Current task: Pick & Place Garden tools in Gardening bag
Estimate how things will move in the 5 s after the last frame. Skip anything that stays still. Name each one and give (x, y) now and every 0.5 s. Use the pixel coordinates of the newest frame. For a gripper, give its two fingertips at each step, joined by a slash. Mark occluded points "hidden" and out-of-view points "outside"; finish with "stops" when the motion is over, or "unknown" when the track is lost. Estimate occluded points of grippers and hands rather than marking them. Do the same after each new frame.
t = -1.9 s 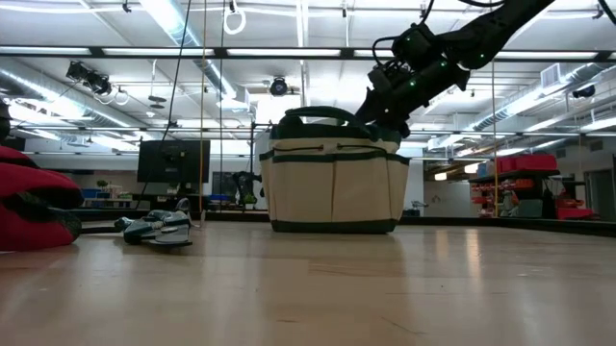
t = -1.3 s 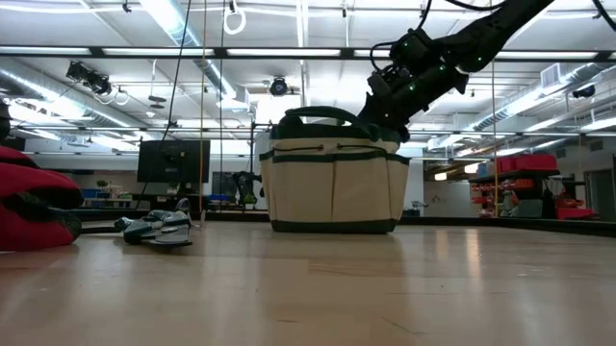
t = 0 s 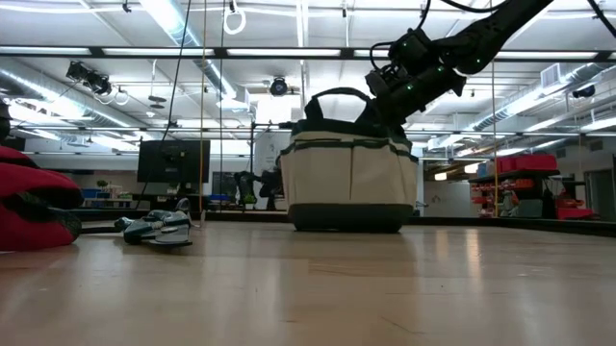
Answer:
wooden-handled hand rake: hidden hidden (375, 94) (380, 51) (383, 22) (382, 2) stops
robot's right gripper: (348, 132)/(351, 136) (344, 121)/(346, 126) (351, 78)/(352, 83) (360, 20)/(359, 26) outside outside outside outside outside outside outside

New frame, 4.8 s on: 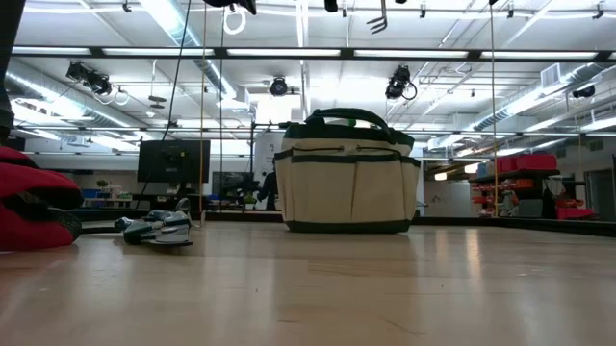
wooden-handled hand rake: (381, 2) (378, 6) (385, 36) (392, 72) (388, 89) (386, 99) (391, 107) (394, 111) hidden hidden hidden
robot's left gripper: outside outside (399, 21)/(403, 16) (401, 65)/(405, 62) (397, 84)/(401, 81) (394, 97)/(398, 95) (402, 103)/(406, 101) (404, 106)/(408, 104) (403, 109)/(411, 104) (395, 88)/(408, 77) (376, 60)/(386, 48)

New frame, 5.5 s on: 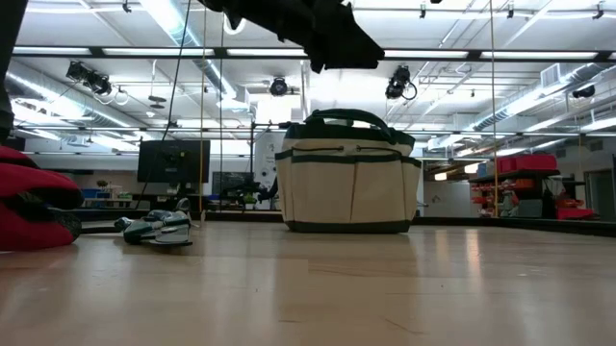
robot's left gripper: (377, 62)/(382, 53) (353, 52)/(356, 45) (296, 55)/(295, 52) (254, 90)/(253, 88) (246, 100)/(252, 97) (216, 119)/(232, 115) (197, 137)/(227, 134) (182, 163)/(211, 168) (177, 162)/(204, 169) (166, 183)/(195, 190) (166, 205)/(199, 209)

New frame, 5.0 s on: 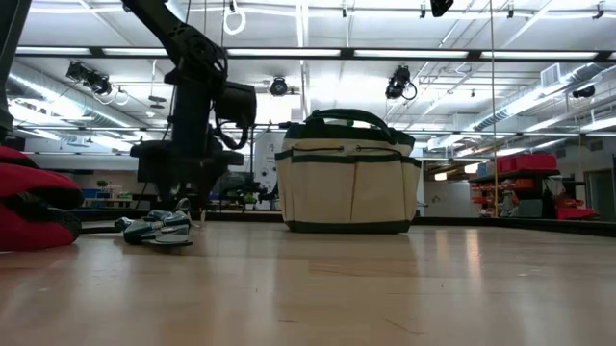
robot's left gripper: (166, 205)/(199, 209) (170, 215)/(203, 217) (172, 215)/(200, 217) (175, 215)/(203, 217) (181, 215)/(209, 216) (182, 215)/(210, 216) (187, 215)/(215, 215) (173, 219)/(201, 222) (174, 222)/(200, 226) (180, 223)/(196, 225) (183, 224)/(193, 225)

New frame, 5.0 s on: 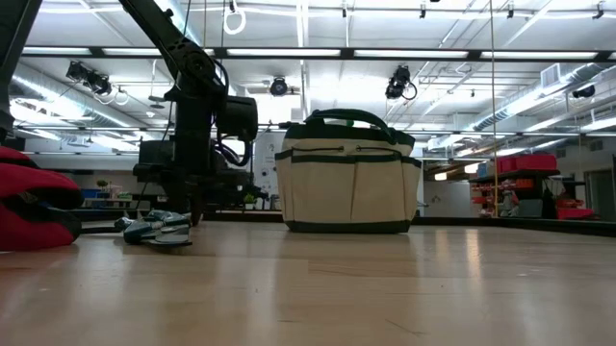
wooden-handled three-prong cultivator: (167, 220) (167, 220) (178, 209) (204, 183) (240, 146) (265, 111) (289, 89) (320, 67) (346, 53) (371, 62) (388, 81)
robot's left gripper: (183, 224)/(193, 225) (186, 223)/(194, 224) (191, 218)/(199, 218) (228, 184)/(235, 183) (260, 148)/(267, 146) (286, 103)/(292, 100) (310, 80)/(316, 76) (339, 50)/(344, 45) (361, 26)/(366, 21) (382, 38)/(388, 33) (394, 53)/(400, 48)

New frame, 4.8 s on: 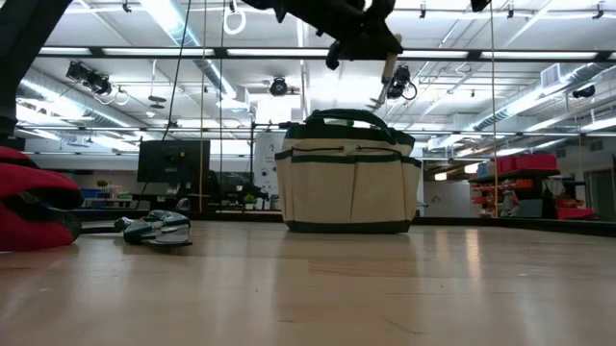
beige and green gardening bag: (348, 177) (348, 177) (348, 177) (348, 177) (348, 177) (350, 177) (357, 178) (363, 179) stops
wooden-handled three-prong cultivator: (387, 75) (389, 89) (392, 104) (392, 112) (393, 121) (394, 127) (398, 123) (401, 120) (401, 103) (398, 80) (387, 48)
robot's left gripper: (394, 54)/(400, 50) (393, 58)/(398, 54) (402, 83)/(408, 80) (403, 103)/(410, 101) (404, 113)/(410, 112) (403, 110)/(410, 109) (408, 102)/(415, 100) (410, 100)/(416, 97) (412, 78)/(418, 75) (409, 64)/(416, 61) (391, 17)/(397, 12)

